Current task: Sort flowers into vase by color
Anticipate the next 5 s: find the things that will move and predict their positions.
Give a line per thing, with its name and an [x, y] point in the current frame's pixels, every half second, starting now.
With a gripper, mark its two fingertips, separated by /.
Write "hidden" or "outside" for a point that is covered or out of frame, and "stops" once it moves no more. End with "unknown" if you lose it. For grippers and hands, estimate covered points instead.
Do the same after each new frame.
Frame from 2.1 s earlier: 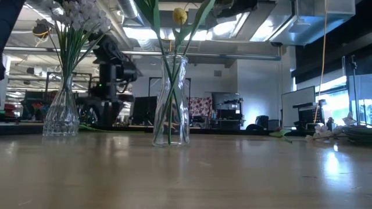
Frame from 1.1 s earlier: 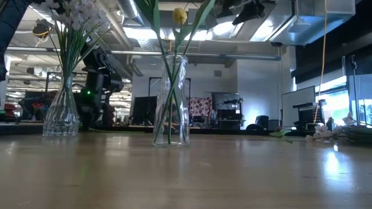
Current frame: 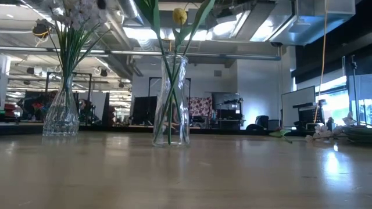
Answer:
robot's right gripper: outside/[237, 4] outside outside outside stops

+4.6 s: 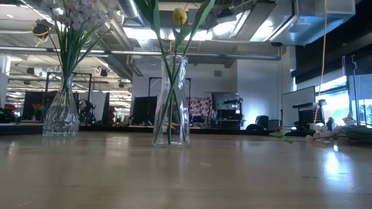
tulip with light green leaves: [281, 135] [281, 135] [281, 135] [281, 135] [280, 135] [278, 135] [254, 97] [213, 23] hidden hidden hidden
robot's right gripper: outside outside outside [230, 53]/[251, 57] [264, 108]/[282, 107] [270, 137]/[281, 138] [257, 116]/[258, 116] outside outside outside outside

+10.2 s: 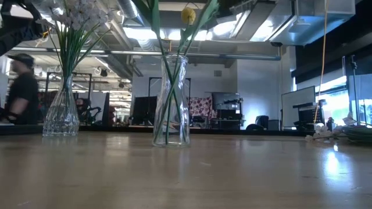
dark red tulip: [358, 133] [358, 133] [358, 133] [358, 133] [358, 133] [358, 134] [350, 135] [318, 111] [284, 49] hidden hidden
white flower bunch: [343, 133] [343, 133] [343, 133] [343, 133] [343, 133] [342, 134] [335, 136] [290, 136] [223, 134] stops
robot's right gripper: outside/[219, 9] outside/[227, 2] [256, 39]/[276, 42] [320, 111]/[342, 105] [360, 129]/[368, 126] outside outside [290, 110]/[291, 110] [264, 40]/[265, 41] outside outside

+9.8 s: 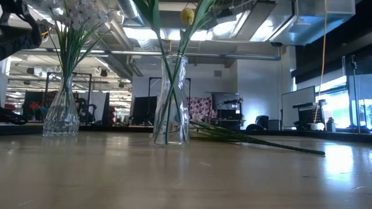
white flower bunch: [223, 134] [223, 134] [223, 134] [223, 134] [223, 134] [223, 134] [223, 134] [223, 134] [223, 134] [215, 85] [208, 35]
robot's right gripper: outside outside outside outside outside outside [232, 22]/[253, 28] [228, 69]/[243, 75] [208, 115]/[227, 123] [206, 131]/[210, 133] [187, 54]/[187, 54]

